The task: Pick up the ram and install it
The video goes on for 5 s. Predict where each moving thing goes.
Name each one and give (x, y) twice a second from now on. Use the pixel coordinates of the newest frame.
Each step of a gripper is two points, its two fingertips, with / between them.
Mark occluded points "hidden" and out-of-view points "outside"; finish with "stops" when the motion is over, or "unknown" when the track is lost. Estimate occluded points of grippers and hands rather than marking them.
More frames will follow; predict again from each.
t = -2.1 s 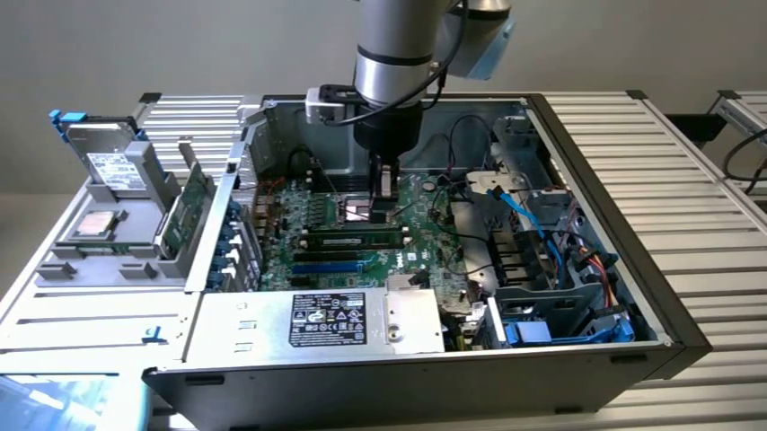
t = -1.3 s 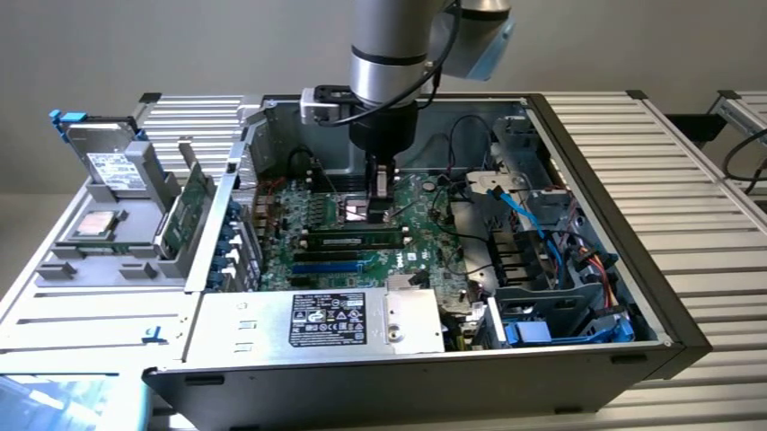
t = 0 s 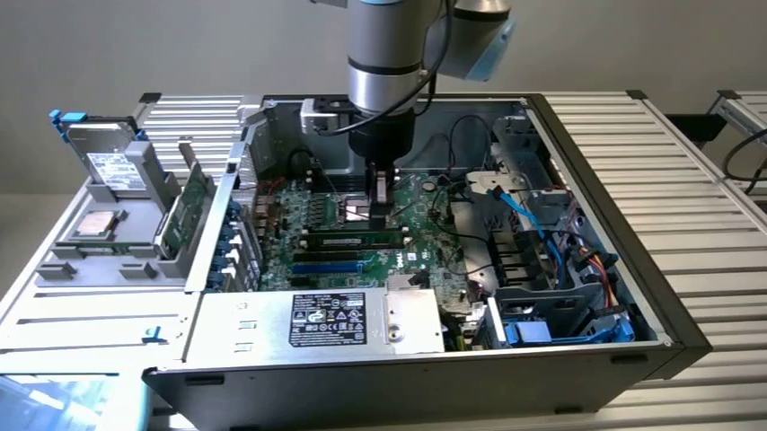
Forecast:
gripper: (376, 224)/(376, 225) (377, 226)/(377, 227) (377, 227)/(377, 228) (377, 228)/(377, 229) (377, 230)/(377, 231) (377, 231)/(377, 232) (377, 230)/(377, 231) (372, 224)/(372, 225) (356, 224)/(356, 225) (342, 225)/(342, 226) (338, 225)/(338, 226)

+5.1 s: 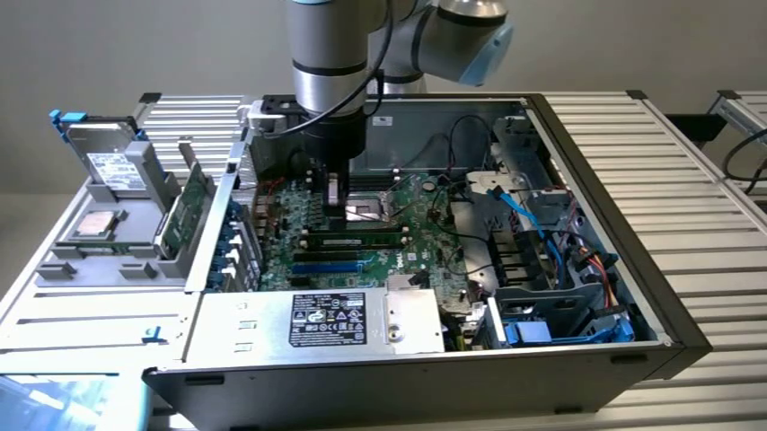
gripper: (338, 226)/(338, 226) (336, 227)/(336, 228) (336, 230)/(336, 231) (336, 232)/(336, 232) (336, 233)/(336, 234) (342, 226)/(342, 227) (357, 223)/(357, 224) stops

